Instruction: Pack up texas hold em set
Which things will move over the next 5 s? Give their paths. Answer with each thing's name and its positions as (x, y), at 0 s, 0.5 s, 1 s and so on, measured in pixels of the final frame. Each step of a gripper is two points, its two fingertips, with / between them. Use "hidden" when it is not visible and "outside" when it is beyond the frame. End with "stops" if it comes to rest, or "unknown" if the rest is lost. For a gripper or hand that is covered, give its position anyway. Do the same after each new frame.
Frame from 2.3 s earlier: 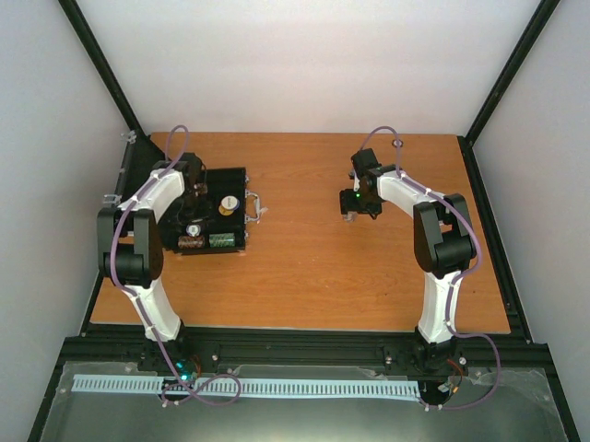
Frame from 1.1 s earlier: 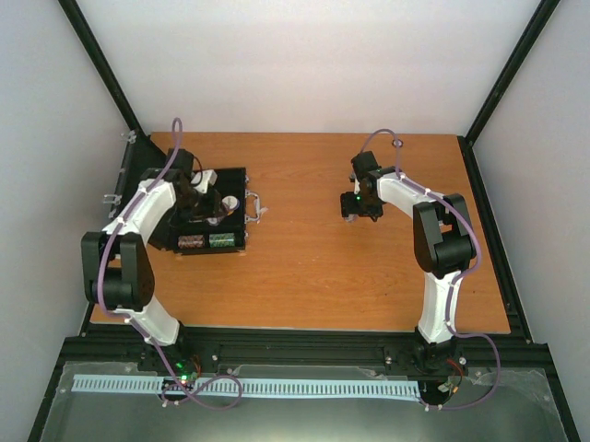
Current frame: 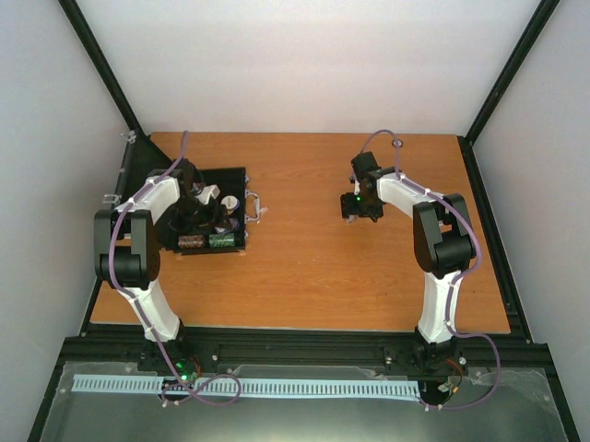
purple chip stack: (225, 226) (218, 227) (218, 227) (218, 227) (218, 227) (218, 227) (218, 227) (217, 227) (216, 227) (212, 227) (206, 227)
pale pink chip stack: (349, 216) (349, 216) (350, 216) (337, 211) (292, 203) (228, 209) (230, 220) (228, 221) (227, 222) stops
robot's left gripper: (210, 232)/(231, 227) (186, 229)/(212, 228) (179, 197)/(212, 194) (174, 202)/(208, 199) (161, 190)/(197, 182) (164, 194)/(200, 185) (165, 196)/(200, 188) (166, 198)/(201, 190) stops
robot's right gripper: (344, 215)/(366, 215) (344, 215)/(366, 215) (345, 217)/(368, 218) (344, 214)/(354, 214) (280, 188)/(290, 189) (225, 210)/(235, 211) (225, 221)/(234, 221) (207, 223)/(217, 224) (207, 224)/(217, 224) (225, 223)/(236, 220) (219, 223)/(229, 221)

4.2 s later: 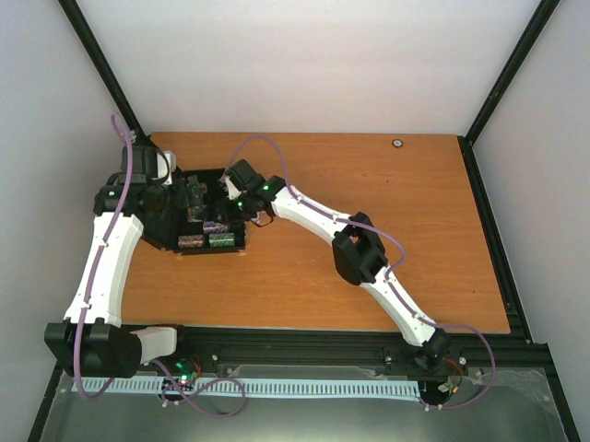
purple chip stack: (216, 227) (210, 227) (200, 227) stops
robot's left gripper: (166, 199)/(202, 191) (167, 202)/(203, 193) (167, 201)/(202, 193) (169, 204)/(204, 196) (169, 204)/(204, 196) (169, 201)/(204, 193) (172, 198)/(206, 190) (179, 202)/(212, 193) stops
robot's right gripper: (215, 220)/(225, 219) (226, 223)/(237, 221) (212, 223)/(222, 222) (208, 225)/(220, 223) (215, 232)/(235, 224) (225, 207)/(254, 196) (334, 141)/(366, 143) (370, 142)/(399, 146) (386, 137)/(411, 149) (389, 139)/(406, 152) (395, 145)/(398, 147)

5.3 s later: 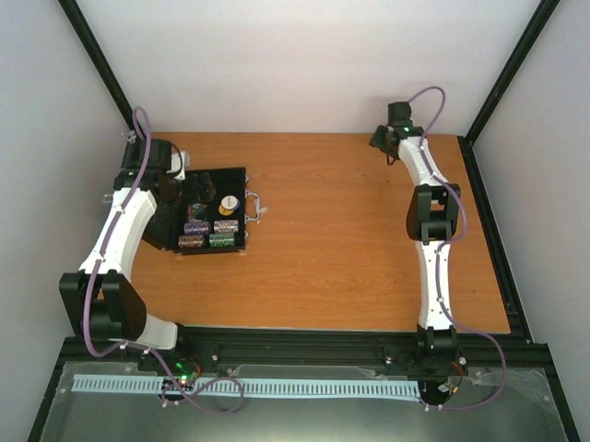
black poker case: (187, 200) (187, 200) (187, 200) (187, 200) (187, 200) (199, 201) (209, 204) stops
robot's left gripper: (182, 200)/(214, 191) (185, 187)/(216, 175) (134, 147)/(172, 132) (96, 178)/(131, 157) (119, 181)/(149, 161) (155, 165)/(181, 145) (202, 177)/(224, 157) (202, 194)/(226, 176) (198, 211)/(223, 198) (199, 214)/(223, 202) (199, 214)/(223, 203)
robot's right gripper: (374, 142)/(390, 151) (321, 171)/(352, 171) (262, 200)/(289, 190) (267, 226)/(293, 216) (279, 218)/(307, 207) (294, 208)/(323, 199) (298, 206)/(329, 198) (284, 210)/(307, 204) (259, 222)/(260, 222) (245, 233)/(245, 233) (252, 241)/(253, 241)

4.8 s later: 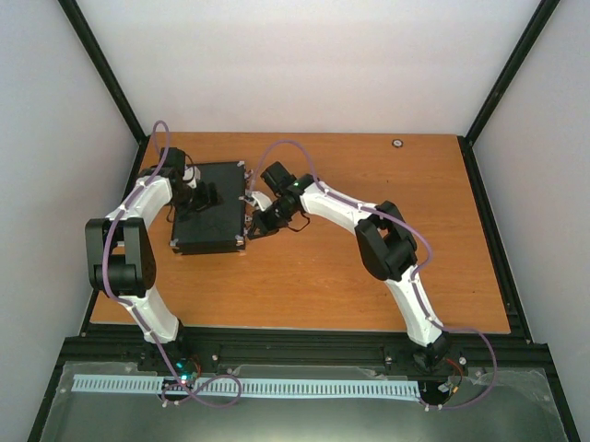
robot's left gripper: (199, 214)/(223, 202) (199, 214)/(223, 203) (200, 214)/(219, 205) (209, 215)/(209, 215) stops
robot's right gripper: (249, 238)/(250, 238) (258, 245)/(258, 245) (252, 232)/(252, 232) (244, 231)/(244, 231) (256, 236)/(257, 236) (256, 235)/(256, 235) (267, 233)/(267, 232) (258, 243)/(258, 242) (258, 238)/(259, 238) (253, 230)/(253, 230) (252, 235)/(252, 235)

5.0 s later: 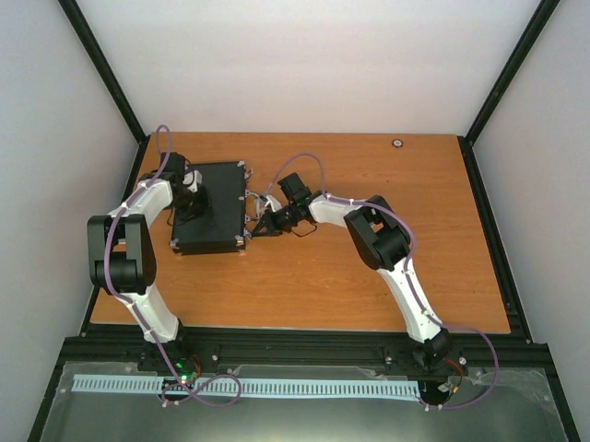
robot's right gripper: (252, 235)/(253, 235) (247, 232)/(248, 232) (264, 225)/(265, 225) (258, 246)/(258, 246) (251, 237)/(251, 237) (250, 237)/(250, 237) (244, 233)/(245, 233) (259, 239)/(259, 239) (253, 240)/(253, 240) (246, 237)/(246, 237) (244, 238)/(244, 238)

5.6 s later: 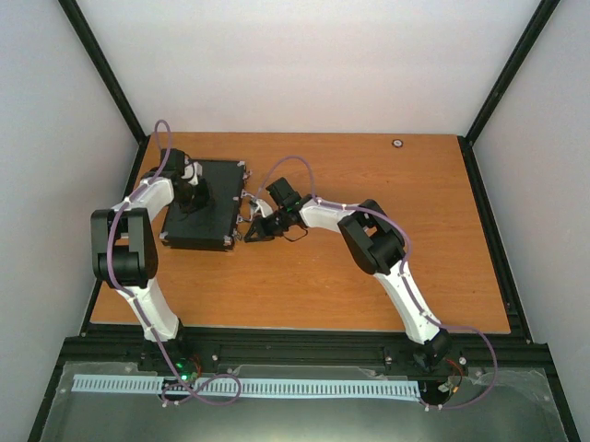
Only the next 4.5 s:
robot's left gripper: (215, 206)/(215, 206) (215, 205)/(215, 205) (213, 203)/(213, 203) (186, 182)/(186, 182) (159, 191)/(159, 191) (165, 202)/(165, 202) stops
robot's right gripper: (245, 241)/(246, 241) (243, 241)/(244, 241) (239, 242)/(239, 242) (239, 243)/(240, 243) (239, 243)/(240, 243) (242, 251)/(243, 251) (239, 245)/(239, 245) (239, 241)/(239, 241) (235, 231)/(235, 231) (237, 235)/(237, 235)

